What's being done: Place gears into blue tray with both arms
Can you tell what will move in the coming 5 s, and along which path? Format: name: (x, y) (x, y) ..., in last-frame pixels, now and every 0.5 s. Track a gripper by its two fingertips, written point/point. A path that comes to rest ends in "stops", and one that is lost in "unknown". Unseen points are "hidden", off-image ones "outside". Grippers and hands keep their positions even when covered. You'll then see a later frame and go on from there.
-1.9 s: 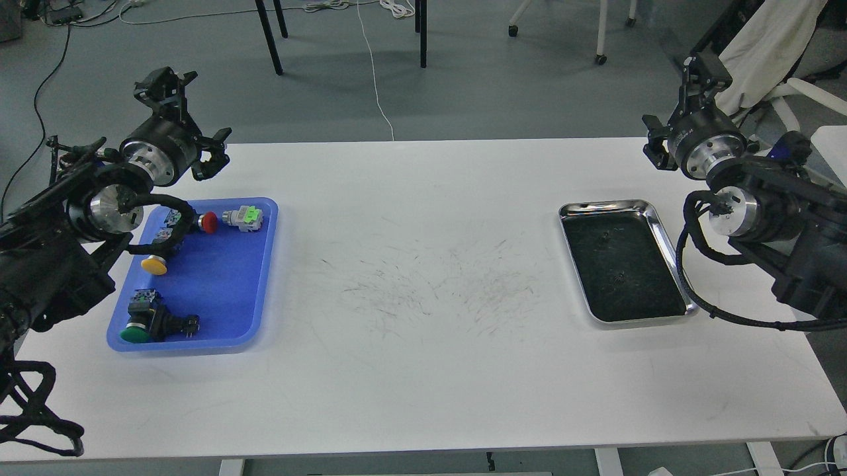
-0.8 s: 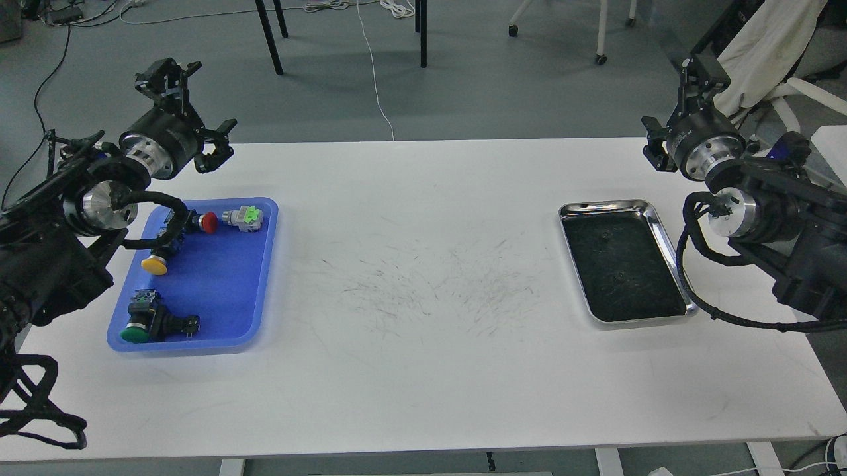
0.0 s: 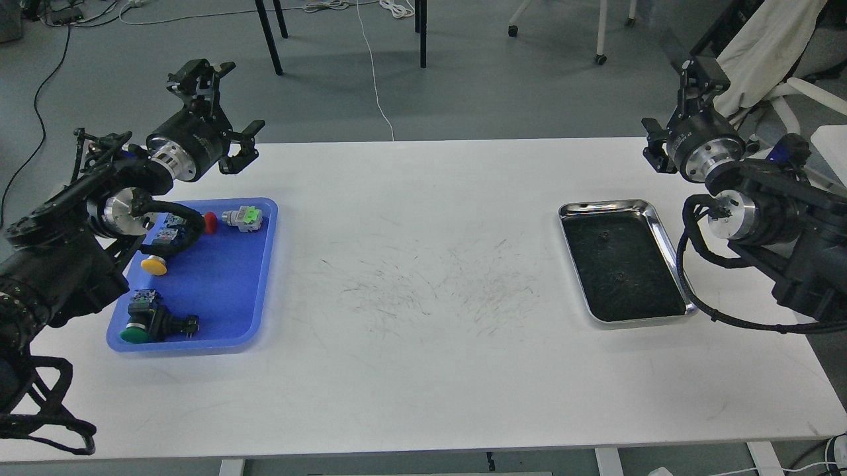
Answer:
robot's left gripper: (233, 68)/(261, 120) (229, 65)/(258, 118) (221, 67)/(251, 119) (201, 66)/(233, 118) (192, 64)/(225, 116) (184, 68)/(218, 120) (182, 73)/(217, 125) (179, 79)/(213, 130) stops
robot's right gripper: (679, 63)/(651, 117) (673, 76)/(651, 129) (651, 69)/(656, 119) (602, 104)/(631, 135) (580, 166)/(623, 166) (597, 211)/(630, 195) (592, 227)/(622, 207) (601, 242)/(630, 220) (607, 242)/(633, 224) (594, 239)/(619, 222) (597, 243)/(622, 228)

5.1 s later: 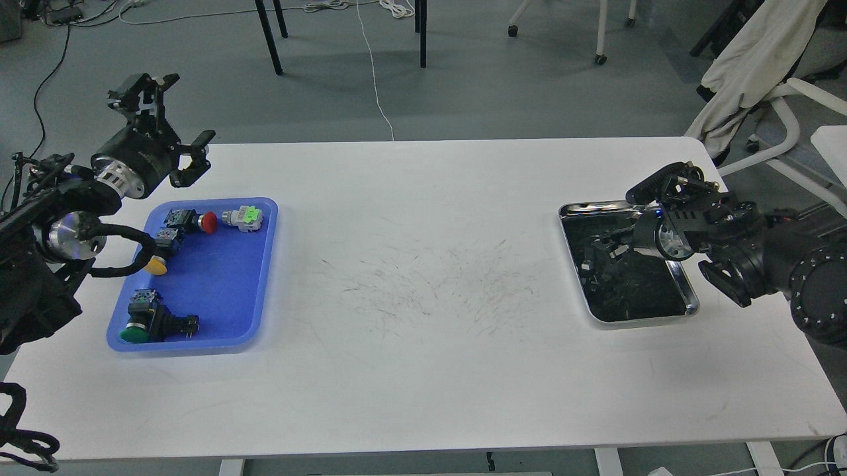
small black gear: (602, 241) (596, 241) (590, 237) (575, 207) (514, 178) (449, 204) (383, 231) (375, 263) (376, 296) (377, 328) (382, 331)
robot's left gripper: (177, 80)/(212, 130) (175, 82)/(210, 133) (173, 82)/(208, 132) (174, 83)/(209, 134) (147, 75)/(183, 127) (128, 68)/(167, 121) (115, 61)/(155, 115) (89, 49)/(131, 105) stops
robot's right gripper: (599, 243)/(624, 227) (599, 243)/(616, 232) (599, 241)/(607, 236) (587, 219)/(591, 217) (516, 133)/(519, 132) (419, 173)/(420, 173) (376, 231)/(377, 230) (381, 265)/(382, 265) (372, 308)/(373, 307) (380, 333)/(384, 325) (381, 335)/(395, 313)

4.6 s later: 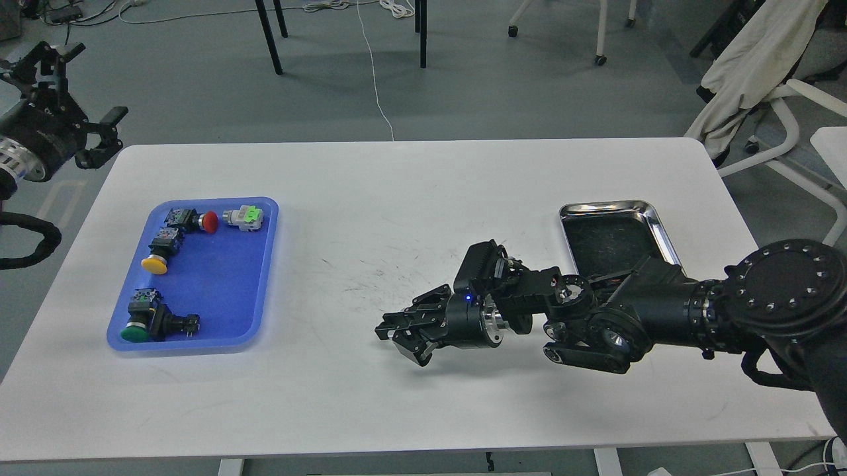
robot's left gripper: (81, 49)/(123, 106) (83, 47)/(125, 104) (88, 57)/(128, 114) (168, 79)/(187, 136) (216, 128)/(205, 173) (246, 182)/(220, 208) (312, 257)/(280, 226) (351, 287)/(326, 243) (399, 332)/(378, 288) (400, 334)/(382, 298) (399, 341)/(382, 309)
robot's right gripper: (382, 337)/(389, 325) (377, 331)/(395, 304) (351, 184)/(386, 174) (450, 8)/(473, 46) outside/(610, 40) (699, 2)/(677, 56) (711, 28)/(688, 81) (747, 25)/(715, 81) (779, 72)/(737, 122) (772, 76)/(732, 126) (766, 82)/(726, 130)

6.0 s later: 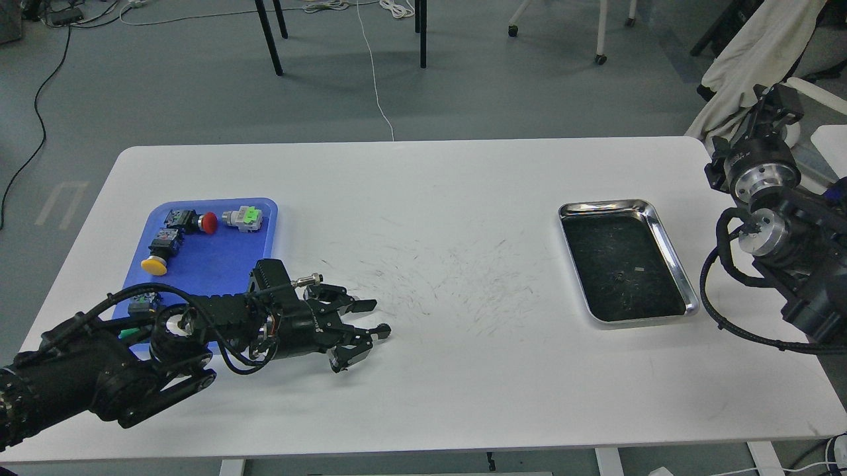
small black gear: (384, 331) (384, 331) (384, 331) (384, 331) (384, 331) (376, 324) (323, 264) (253, 231) (221, 245) (214, 258) (213, 260)
robot's left gripper: (391, 332)/(378, 308) (368, 330)/(356, 302) (389, 340)/(379, 313) (397, 341)/(388, 319) (393, 338)/(387, 324) (385, 339)/(383, 335) (327, 260)/(325, 257) (244, 218)/(241, 215) (226, 244)/(223, 241) (223, 261)/(213, 253) (225, 264)/(208, 250)
robot's right gripper: (763, 89)/(723, 136) (769, 92)/(729, 139) (773, 94)/(734, 142) (773, 99)/(734, 146) (772, 100)/(734, 146) (774, 101)/(736, 148) (765, 105)/(728, 151) (756, 103)/(719, 149) (749, 99)/(715, 146) stops

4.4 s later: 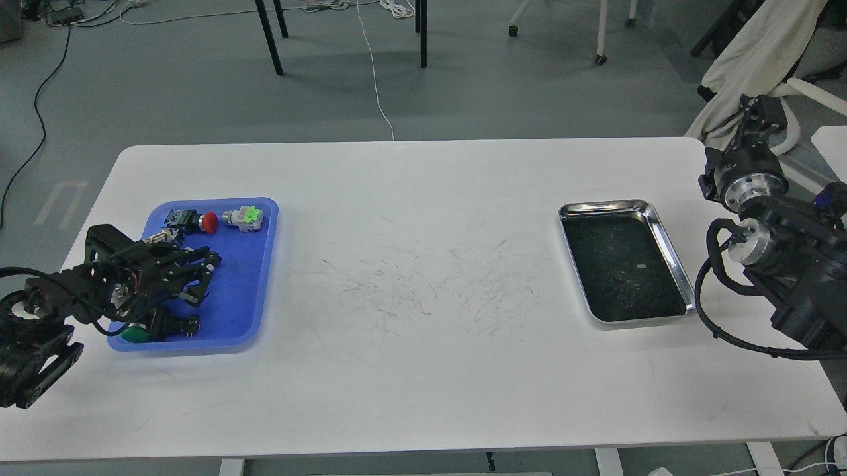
robot's left gripper: (222, 259)/(214, 253) (225, 264)/(210, 252) (192, 185)/(163, 177) (103, 44)/(85, 69) outside/(70, 30) outside/(175, 29) (177, 16)/(209, 72) (196, 45)/(219, 101) (195, 46)/(220, 102) (173, 46)/(199, 103) (169, 49)/(195, 106)
robot's right gripper: (749, 100)/(715, 147) (749, 101)/(714, 148) (749, 101)/(714, 147) (727, 82)/(693, 131) (676, 69)/(663, 123) (635, 109)/(644, 156) (606, 164)/(642, 185) (605, 237)/(649, 231) (627, 258)/(668, 241) (617, 273)/(652, 253) (620, 287)/(646, 271)

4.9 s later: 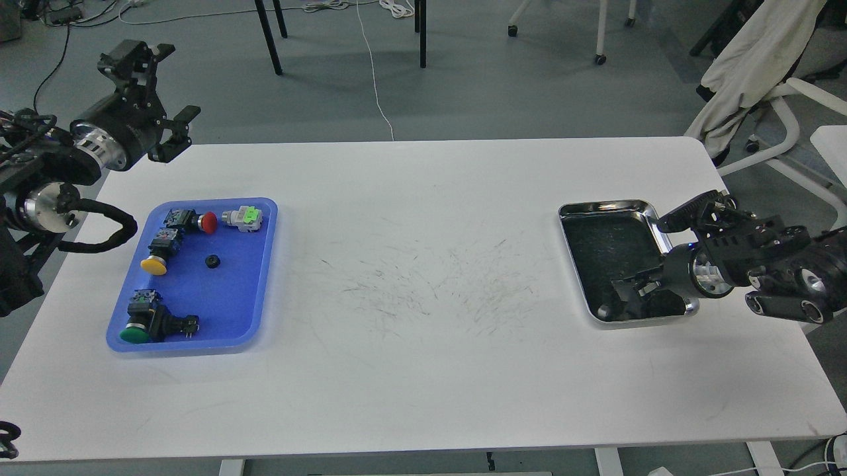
small black gear: (621, 276) (620, 276) (615, 276) (607, 270) (561, 182) (409, 154) (362, 240) (368, 250) (378, 277) (386, 288) (393, 296)
robot's left gripper: (170, 49)/(197, 105) (169, 52)/(195, 107) (168, 52)/(194, 107) (164, 52)/(190, 108) (148, 50)/(176, 106) (124, 40)/(153, 98) (61, 22)/(94, 86) (20, 8)/(58, 75) (10, 2)/(49, 71) outside/(28, 65) outside/(9, 60)
robot's right gripper: (619, 285)/(647, 268) (624, 285)/(643, 273) (623, 279)/(627, 277) (619, 268)/(619, 268) (570, 183)/(571, 182) (417, 156)/(418, 156) (366, 246)/(367, 246) (374, 257)/(374, 257) (382, 284)/(382, 284) (392, 297)/(393, 296) (393, 309)/(402, 297)

